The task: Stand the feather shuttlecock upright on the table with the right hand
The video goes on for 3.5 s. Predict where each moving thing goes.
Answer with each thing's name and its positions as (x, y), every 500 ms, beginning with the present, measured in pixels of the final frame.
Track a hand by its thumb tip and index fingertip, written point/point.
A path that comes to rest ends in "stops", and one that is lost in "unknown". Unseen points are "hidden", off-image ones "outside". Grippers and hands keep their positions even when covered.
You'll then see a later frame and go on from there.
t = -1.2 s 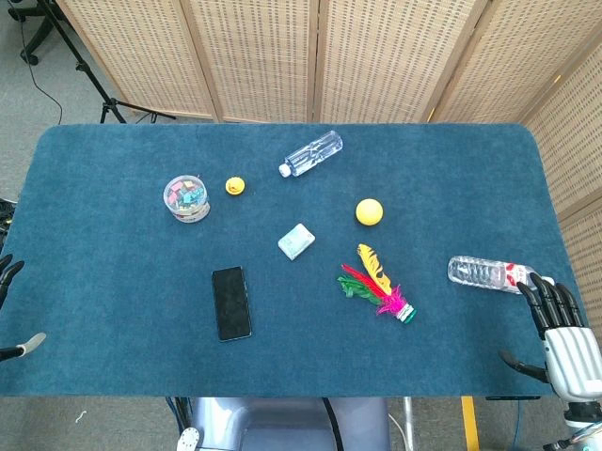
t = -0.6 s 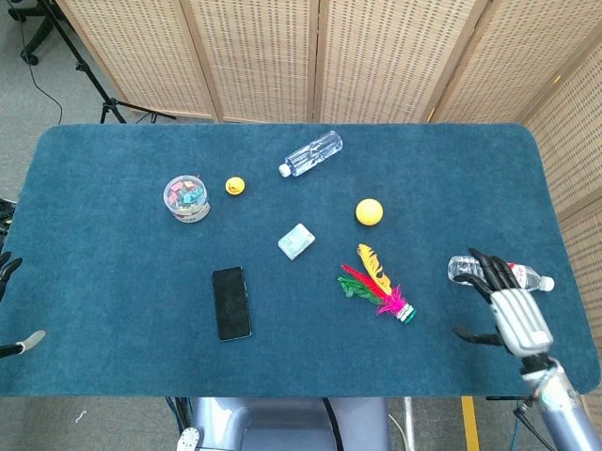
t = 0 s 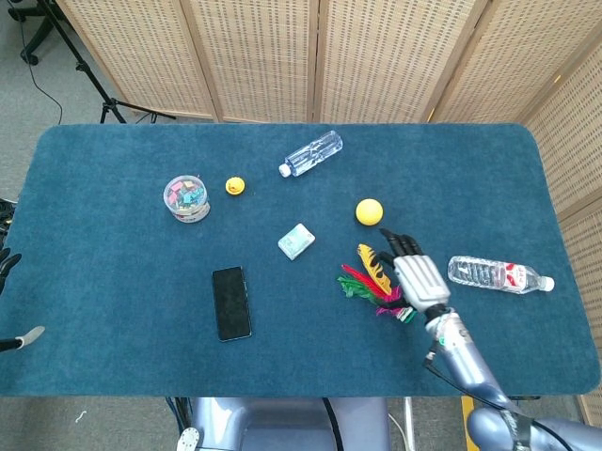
colorful feather shuttlecock: (378, 287) (378, 287) (378, 287) (377, 287) (369, 285) (340, 266) (362, 273) (362, 272)
right robot hand: (374, 300)/(373, 262) (347, 293)/(346, 265) (355, 290)/(355, 267) (354, 284)/(354, 264) (351, 280)/(352, 261) (345, 266)/(343, 253) (379, 283)/(378, 269) (384, 293)/(393, 223)

